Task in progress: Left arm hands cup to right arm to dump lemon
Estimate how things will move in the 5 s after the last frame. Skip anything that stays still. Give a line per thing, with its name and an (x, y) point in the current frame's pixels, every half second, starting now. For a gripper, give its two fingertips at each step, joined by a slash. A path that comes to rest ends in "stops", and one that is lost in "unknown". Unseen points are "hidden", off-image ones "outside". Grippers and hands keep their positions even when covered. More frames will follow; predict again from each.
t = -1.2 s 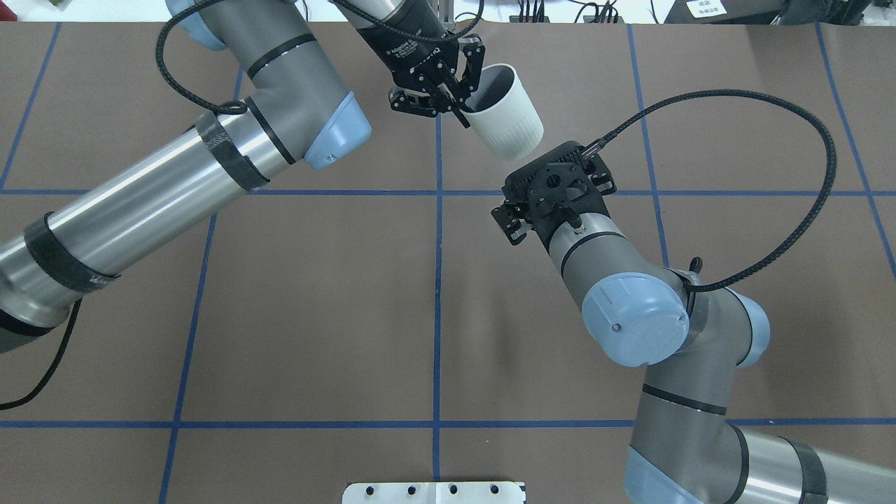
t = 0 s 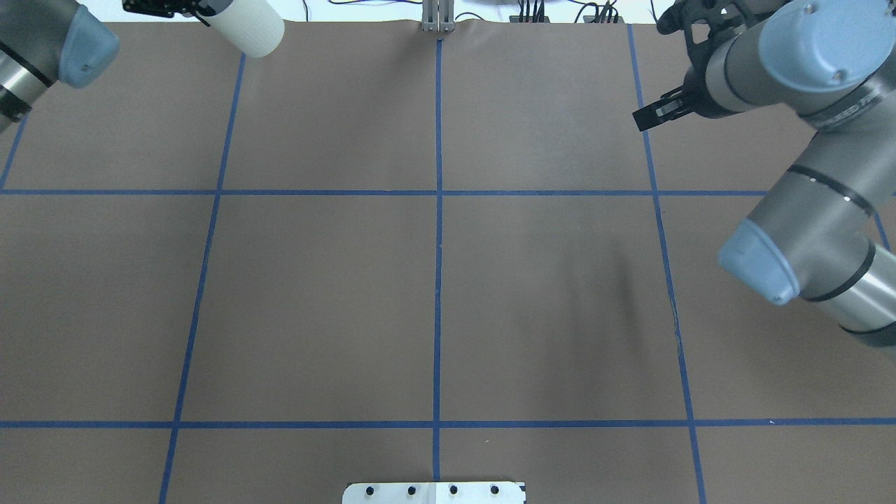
white mug: (249, 22) (162, 86) (75, 149) (55, 205) (83, 241) (83, 248) (80, 252) stops
robot's left gripper: (215, 23)/(217, 22) (110, 66)/(112, 66) (35, 145)/(38, 145) (25, 202)/(28, 202) (57, 241)/(60, 241) (24, 256)/(49, 256) outside/(12, 239) outside outside outside outside
robot's right gripper: (650, 118)/(707, 91) (753, 104)/(810, 76) (814, 125)/(871, 101) (864, 148)/outside (888, 161)/outside outside outside outside outside outside outside

